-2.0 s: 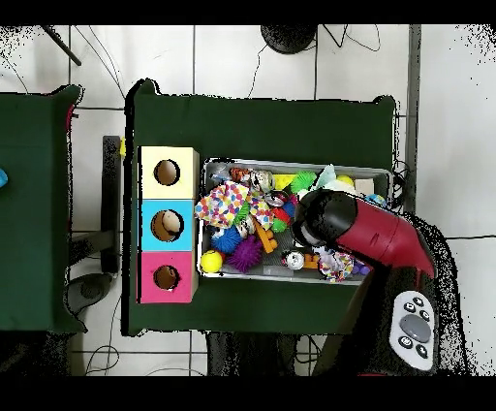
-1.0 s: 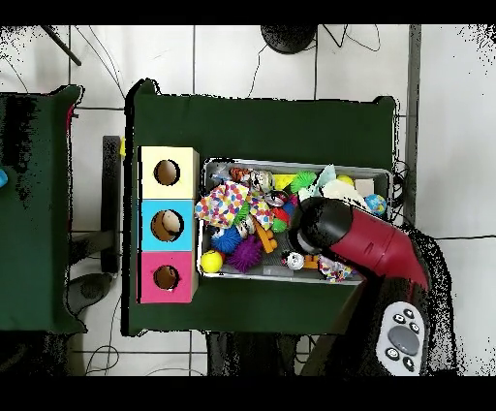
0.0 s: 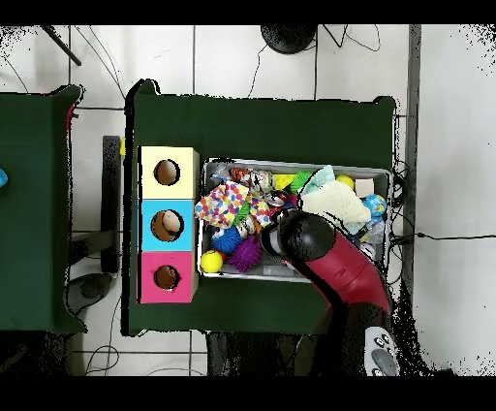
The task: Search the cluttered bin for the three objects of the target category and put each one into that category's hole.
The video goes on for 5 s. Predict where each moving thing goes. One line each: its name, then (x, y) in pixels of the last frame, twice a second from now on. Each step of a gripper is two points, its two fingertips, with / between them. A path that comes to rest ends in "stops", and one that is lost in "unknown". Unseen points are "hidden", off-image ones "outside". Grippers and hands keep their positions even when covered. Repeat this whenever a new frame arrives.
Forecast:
gripper: (287, 222)/(293, 237) (317, 232)/(326, 246) (344, 227)/(352, 241) (326, 222)/(334, 235) (299, 217)/(309, 229) (285, 196)/(296, 208) (281, 172)/(293, 184) (262, 149)/(274, 160) (240, 156)/(251, 167) (245, 165)/(256, 176) (256, 167)/(267, 178)

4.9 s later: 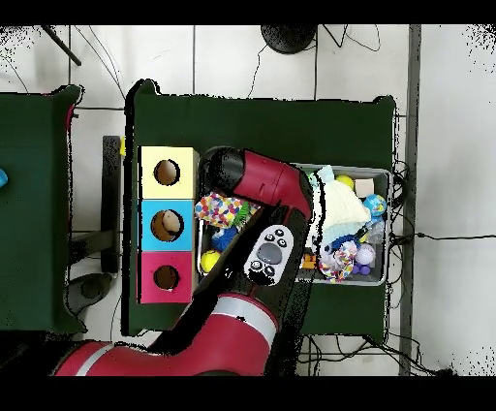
gripper: (255, 166)/(265, 177) (259, 176)/(270, 186) (259, 180)/(269, 191) (246, 186)/(254, 198) (240, 182)/(248, 194) (246, 169)/(254, 181) (252, 165)/(263, 175) (253, 163)/(266, 170) (252, 162)/(266, 167) (240, 165)/(254, 169) (234, 173)/(249, 178)

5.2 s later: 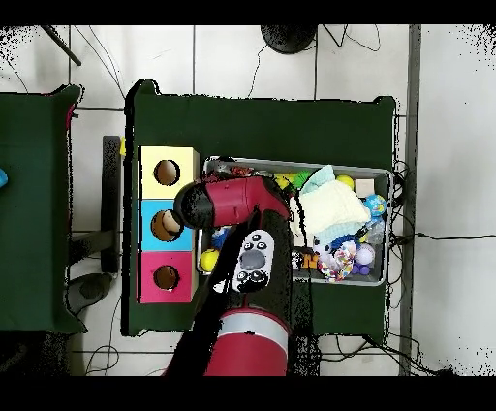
gripper: (234, 176)/(248, 180) (238, 169)/(252, 173) (237, 166)/(251, 170) (238, 167)/(251, 171) (240, 168)/(253, 172) (252, 172)/(252, 172) (252, 172)/(252, 172) (253, 183)/(253, 183) (253, 186)/(253, 186) (258, 170)/(258, 170) (259, 176)/(259, 176)

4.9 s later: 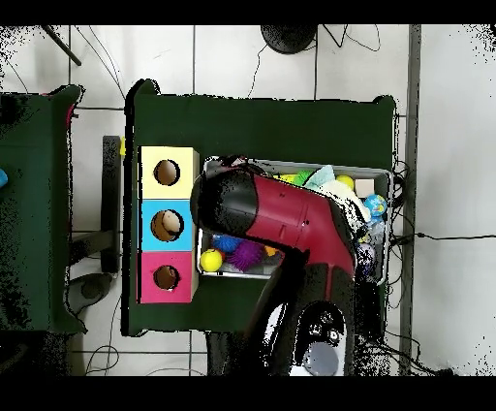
gripper: (260, 172)/(260, 172) (257, 188)/(257, 188) (241, 214)/(241, 214) (220, 236)/(220, 236) (209, 253)/(209, 253) (194, 268)/(194, 268) (182, 272)/(182, 272) (185, 270)/(185, 270) (185, 270)/(185, 270) (184, 270)/(184, 270) (184, 269)/(192, 283)

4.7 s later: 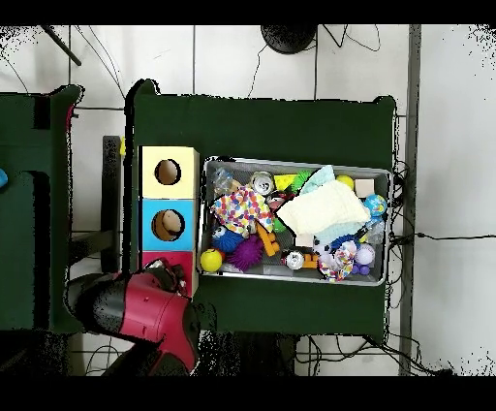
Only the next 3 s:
gripper: (185, 270)/(186, 271) (185, 269)/(193, 282) (185, 269)/(192, 282) (184, 268)/(192, 282) (184, 267)/(191, 281) (190, 263)/(197, 278) (208, 262)/(214, 278)

